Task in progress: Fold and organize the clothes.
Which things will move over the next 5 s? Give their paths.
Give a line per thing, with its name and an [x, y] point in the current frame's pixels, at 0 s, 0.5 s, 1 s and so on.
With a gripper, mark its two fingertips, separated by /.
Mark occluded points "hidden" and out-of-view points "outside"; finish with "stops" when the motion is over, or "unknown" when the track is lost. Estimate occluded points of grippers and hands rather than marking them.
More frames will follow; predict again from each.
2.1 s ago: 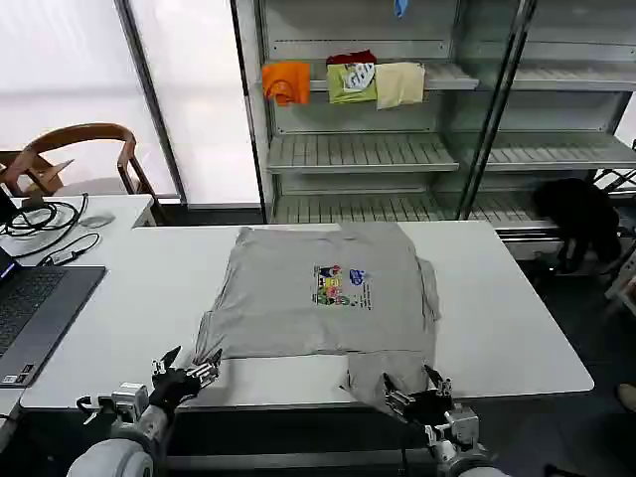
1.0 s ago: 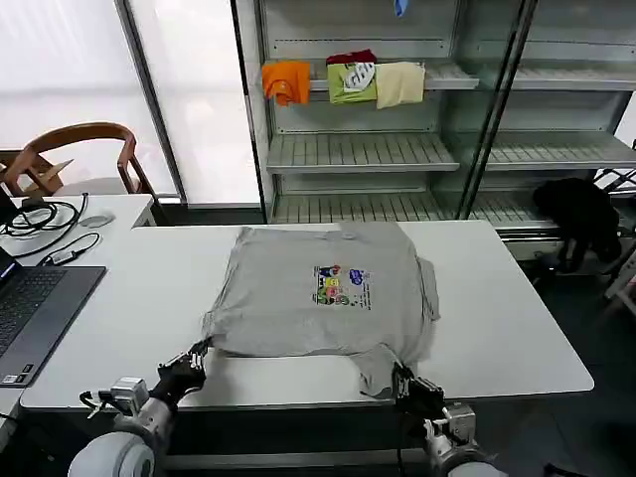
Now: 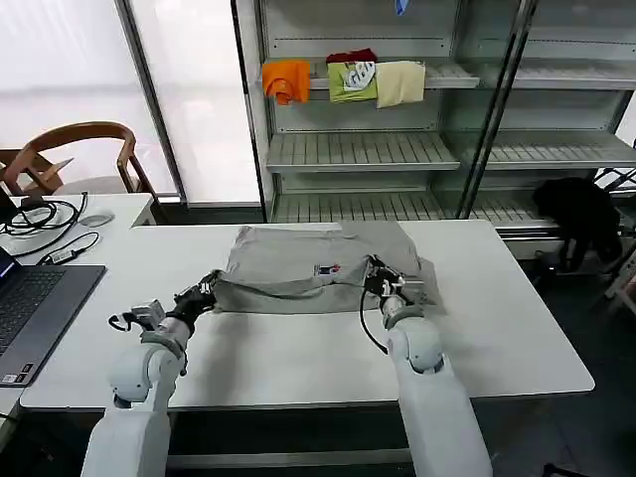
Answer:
gray printed shirt: [327, 270] [327, 270] [327, 270] [327, 270] [327, 271] [326, 273] [323, 286] [311, 316] [303, 332] [301, 336] [301, 337]
robot's left gripper: [217, 270]/[218, 270] [204, 269]/[234, 266] [200, 279]/[230, 278] [204, 295]/[234, 295] [221, 300]/[221, 300] [222, 304]/[222, 304] [206, 321]/[206, 321] [177, 362]/[177, 362] [144, 385]/[183, 380] [128, 359]/[169, 352] [164, 291]/[199, 289]
robot's right gripper: [367, 249]/[372, 249] [375, 248]/[405, 248] [406, 262]/[438, 261] [423, 292]/[427, 292] [418, 300]/[418, 300] [417, 304]/[417, 304] [415, 328]/[415, 328] [416, 362]/[416, 362] [393, 383]/[428, 375] [405, 345]/[444, 339] [376, 270]/[410, 266]

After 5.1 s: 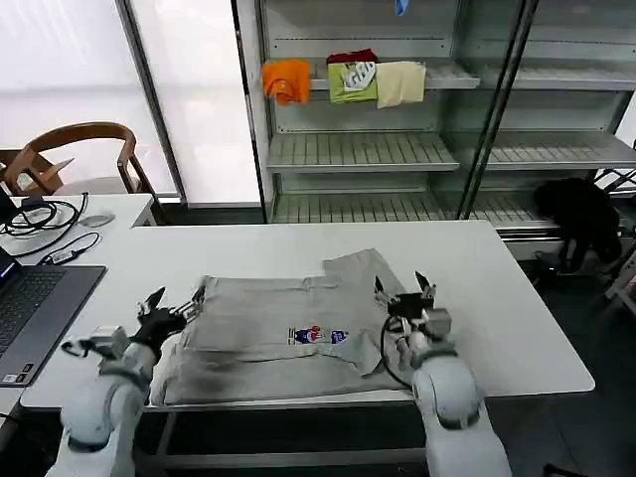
gray printed shirt: [301, 337] [301, 337] [301, 336] [298, 332] [295, 331] [292, 340] [293, 348] [295, 351] stops
robot's left gripper: [172, 284]/[206, 282] [194, 276]/[223, 275] [211, 278]/[211, 278] [217, 275]/[217, 275] [203, 256]/[203, 256] [205, 277]/[205, 277] [198, 302]/[198, 302] [184, 321]/[214, 323] [173, 336]/[207, 338] [182, 347]/[183, 347] [194, 348]/[194, 348]
robot's right gripper: [372, 262]/[405, 258] [360, 254]/[388, 251] [371, 254]/[371, 254] [370, 246]/[370, 246] [367, 239]/[367, 239] [383, 277]/[383, 277] [388, 306]/[388, 306] [382, 328]/[416, 322] [404, 306]/[440, 304] [412, 296]/[449, 296] [418, 299]/[455, 300]

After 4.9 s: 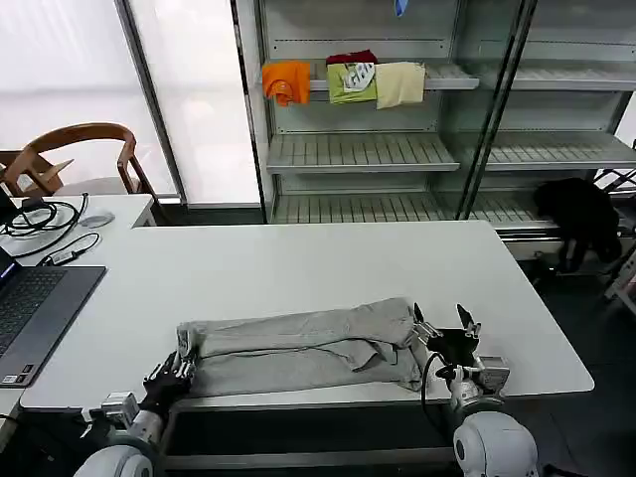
gray printed shirt: [299, 352] [292, 351] [224, 341] [205, 337] [232, 344] [233, 347] [234, 347] [235, 347] [229, 346] [222, 344] [170, 329]
robot's left gripper: [191, 348]/[192, 348] [179, 339]/[179, 339] [77, 287]/[77, 287] [155, 280]/[155, 280] [256, 307]/[258, 307] [275, 323]/[310, 328] [231, 304]/[267, 303] [163, 325]/[197, 321] [182, 334]/[183, 334] [190, 336]/[190, 336] [128, 303]/[128, 303]
robot's right gripper: [417, 299]/[454, 299] [415, 298]/[452, 298] [406, 299]/[441, 300] [412, 306]/[447, 307] [414, 312]/[449, 312] [408, 313]/[444, 312] [408, 313]/[443, 313] [400, 312]/[435, 311] [398, 312]/[433, 311] [398, 312]/[433, 311] [393, 310]/[428, 309]

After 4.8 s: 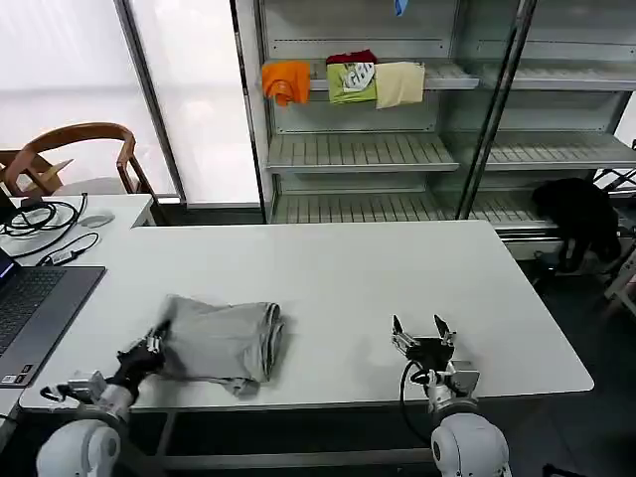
gray printed shirt: [218, 343] [97, 308] [96, 312] [178, 322] [258, 317] [268, 318] [271, 317] [276, 318] [289, 321] stops
robot's left gripper: [170, 323]/[171, 323] [57, 263]/[58, 263] [92, 263]/[93, 263] [229, 300]/[230, 301] [294, 294]/[327, 301] [308, 286]/[343, 291] [231, 272]/[266, 272] [189, 278]/[224, 275] [175, 289]/[211, 286] [168, 301]/[204, 298] [150, 313]/[185, 308]
robot's right gripper: [395, 311]/[430, 310] [388, 311]/[422, 310] [394, 320]/[428, 319] [400, 323]/[435, 322] [389, 319]/[424, 316] [353, 310]/[386, 310] [324, 317]/[324, 317] [318, 323]/[318, 323] [325, 313]/[354, 320] [374, 313]/[409, 312] [433, 305]/[469, 298]

